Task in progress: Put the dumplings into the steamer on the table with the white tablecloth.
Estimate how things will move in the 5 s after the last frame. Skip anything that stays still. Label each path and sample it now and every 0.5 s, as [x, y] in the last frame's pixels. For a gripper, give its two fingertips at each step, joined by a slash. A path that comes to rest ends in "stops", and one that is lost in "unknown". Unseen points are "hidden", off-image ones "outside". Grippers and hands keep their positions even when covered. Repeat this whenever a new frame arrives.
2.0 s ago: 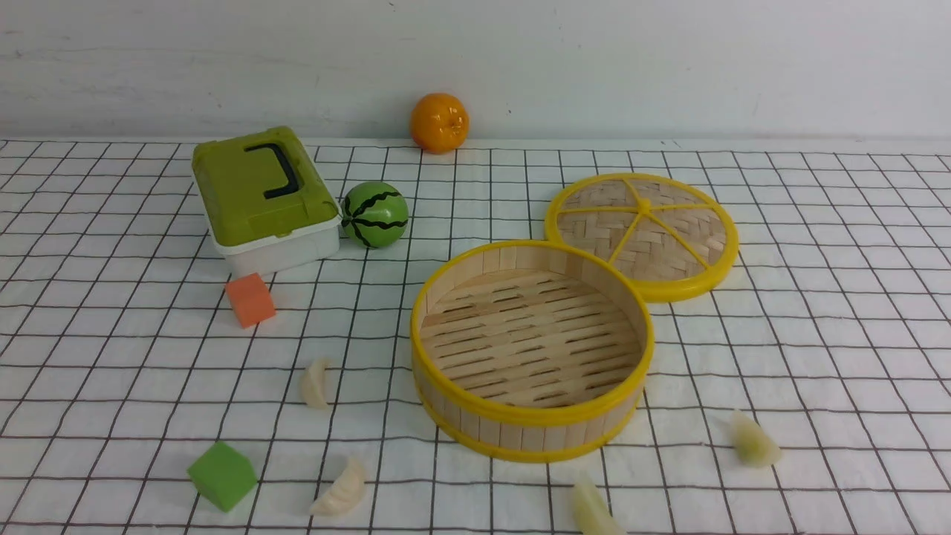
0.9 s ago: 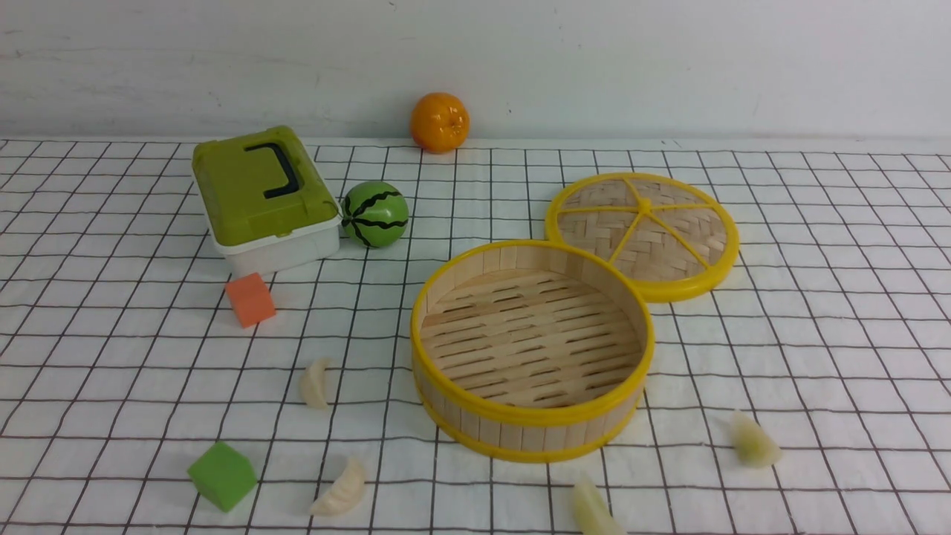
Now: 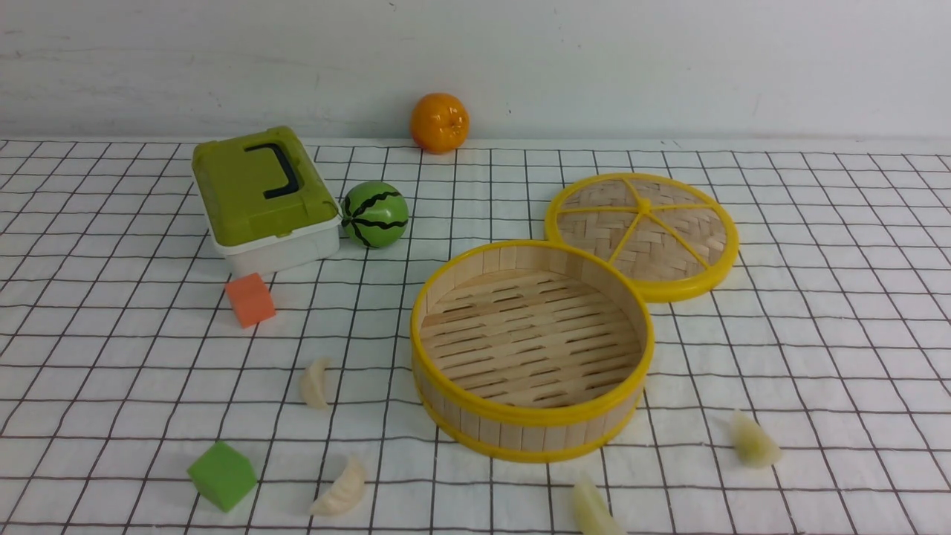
robot's left gripper: outside outside outside outside outside outside outside [5, 530]/outside outside [129, 385]/[129, 385] [263, 369]/[307, 367]
robot's right gripper: outside outside outside outside outside outside [907, 528]/[907, 528] [881, 507]/[883, 506] [882, 434]/[885, 433] [869, 428]/[872, 426] [869, 437]/[873, 435]

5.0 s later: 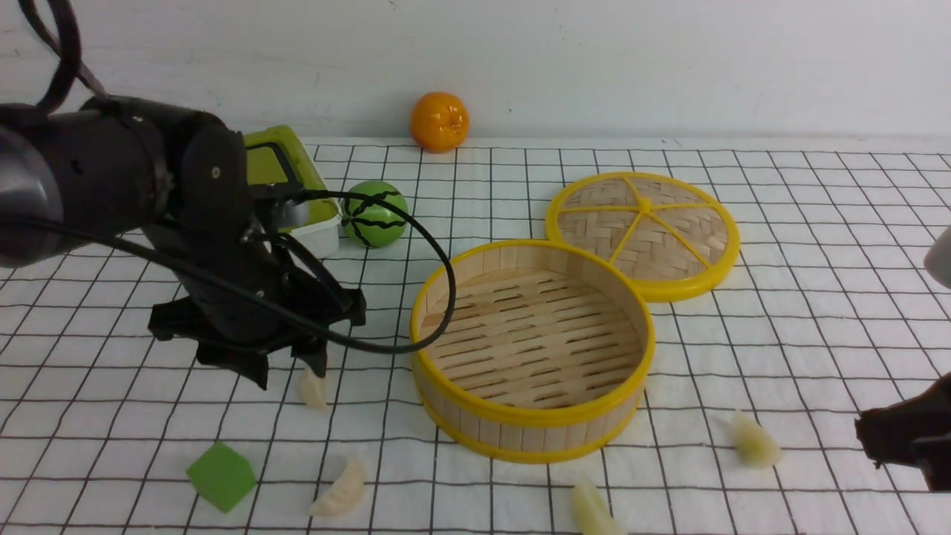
white dumpling: [315, 383] [311, 386] [390, 365] [525, 329] [568, 323] stops
white dumpling: [342, 489] [342, 489] [342, 489] [342, 489] [342, 489] [342, 489] [342, 489] [342, 489] [364, 460] [489, 315] [519, 321]
robot's left gripper: [264, 368]/[316, 365] [280, 371]/[340, 368] [320, 324]/[343, 326] [559, 285]/[582, 288] [551, 317]/[581, 320] [514, 118]/[584, 121] [283, 334]/[352, 354] [291, 436]/[349, 453] [327, 492]/[349, 499] [502, 285]/[528, 289] [510, 326]/[531, 329]
robot's right gripper: [869, 437]/[873, 435] [868, 443]/[874, 441] [863, 450]/[870, 447] [907, 455]/[915, 450] [935, 468]/[944, 463] [919, 478]/[928, 470] [916, 466]/[926, 457] [912, 476]/[923, 466] [911, 474]/[923, 463] [909, 460]/[922, 450] [911, 472]/[923, 461]

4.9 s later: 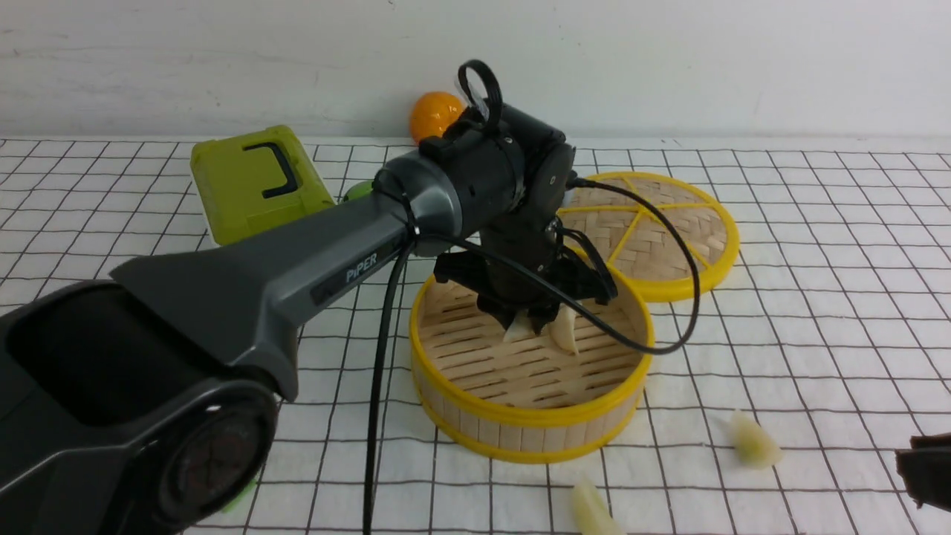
pale green dumpling: [594, 511] [594, 511] [594, 511] [594, 511] [594, 511] [599, 517] [587, 418] [549, 399] [512, 380] stops
robot's left gripper: [518, 316]/[540, 319] [494, 311]/[540, 317] [394, 139]/[451, 149] [164, 466]/[168, 467] [114, 528]/[114, 528] outside outside outside outside outside outside
robot's right gripper: [910, 471]/[923, 461] [910, 472]/[924, 461] [852, 480]/[860, 472] [694, 499]/[696, 497] [597, 521]/[632, 488] [564, 524]/[607, 494] [559, 428]/[586, 411] [485, 368]/[510, 356] [502, 381]/[554, 357] [727, 395]/[782, 373] [725, 442]/[774, 423]

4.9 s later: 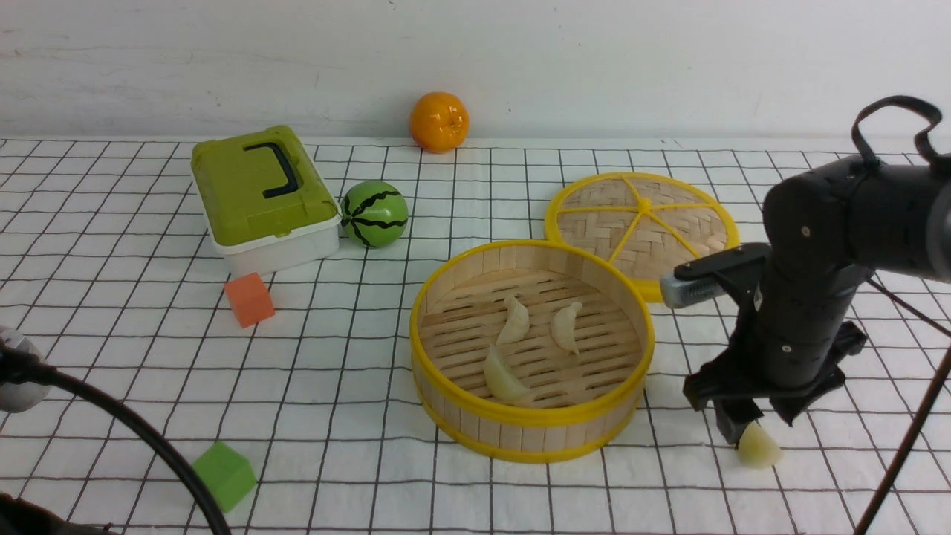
pale green dumpling: [753, 441] [755, 446] [760, 445] [761, 444] [760, 445] [759, 445] [711, 377] [598, 369] [569, 366] [562, 359] [562, 358]
robot's right gripper: [727, 428]/[778, 408] [748, 444]/[762, 439] [744, 356]/[745, 356] [735, 442]/[803, 441] [718, 442]/[786, 447] [732, 449]/[771, 453] [719, 394]/[750, 390] [571, 362]/[599, 354] [546, 375]/[590, 365] [651, 268]/[658, 266] [791, 246]/[791, 246]

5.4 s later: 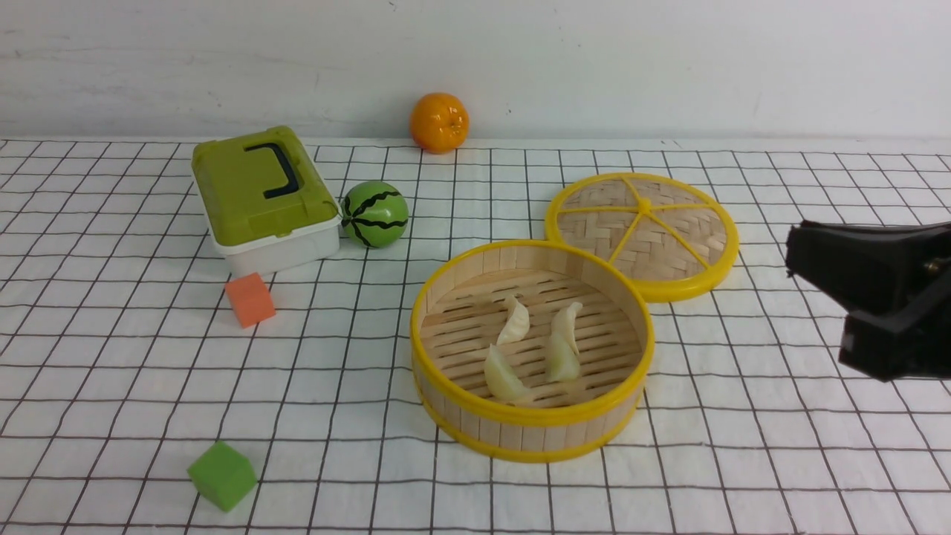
robot's right gripper: [795, 243]/[796, 243] [797, 263]/[797, 263] outside outside outside outside outside outside stops

